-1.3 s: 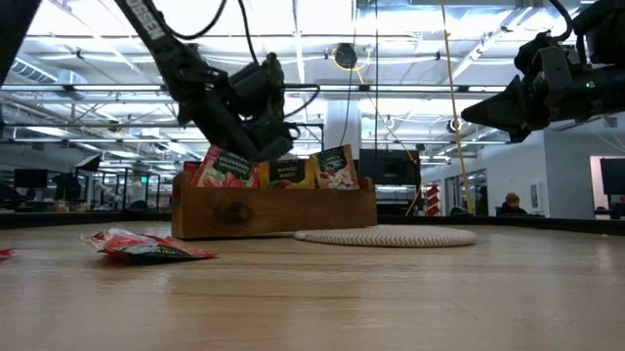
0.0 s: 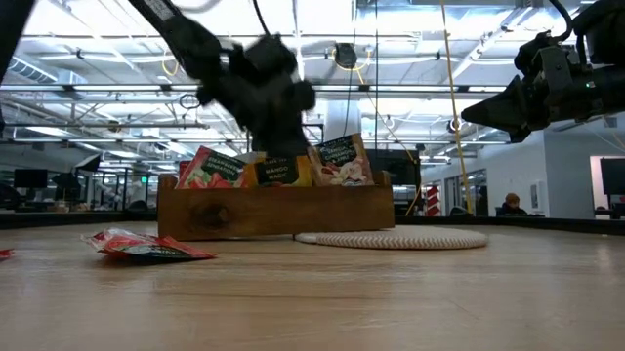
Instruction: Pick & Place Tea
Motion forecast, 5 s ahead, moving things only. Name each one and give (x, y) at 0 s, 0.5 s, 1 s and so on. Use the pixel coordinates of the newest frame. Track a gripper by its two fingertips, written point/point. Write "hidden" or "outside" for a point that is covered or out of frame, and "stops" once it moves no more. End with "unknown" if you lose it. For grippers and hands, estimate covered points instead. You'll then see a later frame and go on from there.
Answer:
red tea packet: (4, 253) (4, 253) (4, 253) (4, 253) (4, 253) (4, 252) (25, 232) (75, 191) (125, 149) (225, 111) (229, 136)
robot's left gripper: (321, 169)/(321, 169) (178, 81)/(177, 77) outside outside/(27, 213) outside outside outside outside (119, 154)/(119, 154) (232, 113)/(232, 113) (229, 145)/(229, 145)

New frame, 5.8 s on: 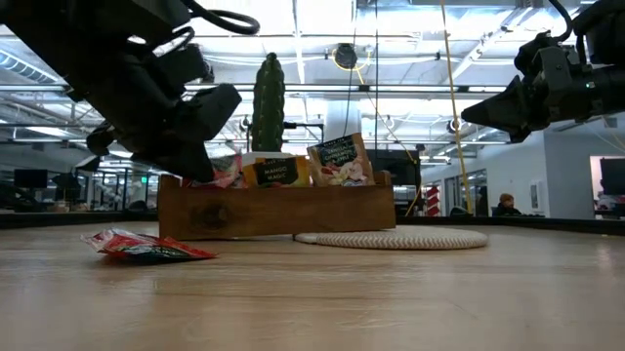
red tea packet: (212, 177) (215, 187) (218, 186) (218, 183) (213, 179) (211, 175) (212, 177) (212, 184) (200, 187) stops
wooden tea box: (277, 210) (278, 210) (279, 210) (279, 210) (279, 210) (279, 210) (279, 210) (278, 210) (267, 210) stops
robot's left gripper: (210, 178)/(213, 177) (219, 179)/(223, 179) (217, 179)/(226, 180) (202, 177)/(219, 178) (204, 159)/(218, 159) (219, 165)/(220, 165) (229, 182)/(229, 182) (224, 193)/(224, 193) (233, 172)/(233, 172) (223, 159)/(223, 159) (178, 143)/(175, 137)

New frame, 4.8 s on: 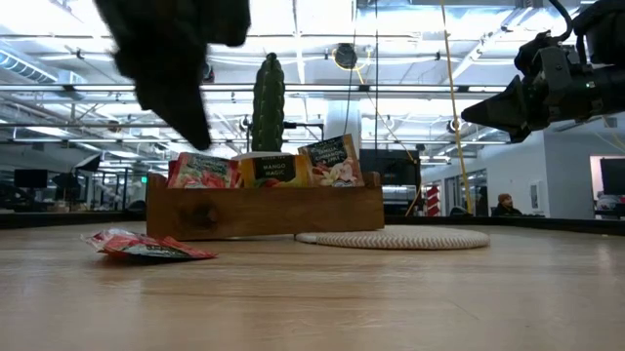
red tea packet: (200, 187) (200, 187) (200, 187) (202, 187) (202, 187) (202, 187) (202, 187) (202, 187) (202, 187) (194, 188) (186, 189)
red tea packet: (147, 246) (147, 246) (147, 246) (150, 247) (150, 248) (176, 193) (209, 123) (211, 127) (201, 161) (187, 176) (176, 188)
wooden tea box: (265, 210) (265, 210) (265, 210) (266, 210) (267, 210) (267, 210) (267, 210) (267, 210) (267, 210) (258, 210) (248, 211)
robot's left gripper: (215, 149)/(215, 149) (114, 162)/(93, 142) (105, 223)/(94, 210) (130, 251)/(120, 232) (120, 260)/(113, 249) (92, 234)/(92, 234) (191, 87)/(191, 87) (206, 130)/(205, 130) (188, 140)/(188, 140) (185, 149)/(185, 149) (166, 177)/(165, 178)

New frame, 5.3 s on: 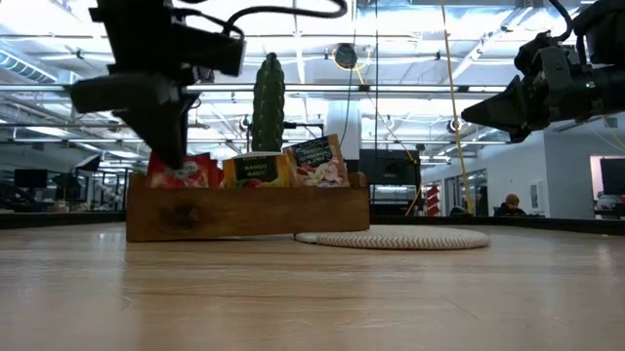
red tea packet: (186, 189) (186, 189) (186, 189) (214, 188) (266, 188) (291, 187) stops
red tea packet: (180, 186) (180, 186) (180, 186) (209, 188) (265, 188) (292, 187) stops
wooden tea box: (247, 211) (247, 211) (247, 211) (277, 210) (332, 210) (358, 210) stops
round woven coaster: (393, 238) (393, 238) (393, 238) (409, 239) (445, 239) (464, 240) stops
robot's left gripper: (179, 164)/(175, 169) (180, 100)/(179, 105) (122, 187)/(122, 187) (166, 213)/(166, 213) (235, 177)/(235, 178) (248, 70)/(248, 68) (180, 11)/(179, 5) (147, 56)/(146, 52) (152, 91)/(151, 88) (151, 98)/(150, 94) (153, 88)/(150, 84)

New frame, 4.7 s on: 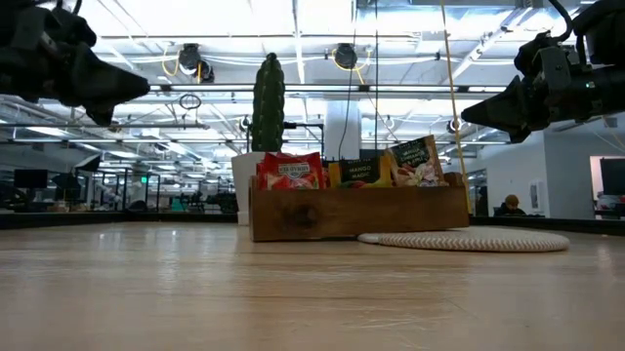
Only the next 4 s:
robot's left gripper: (151, 90)/(149, 86) (156, 98)/(154, 95) (160, 98)/(158, 95) (160, 94)/(158, 91) stops

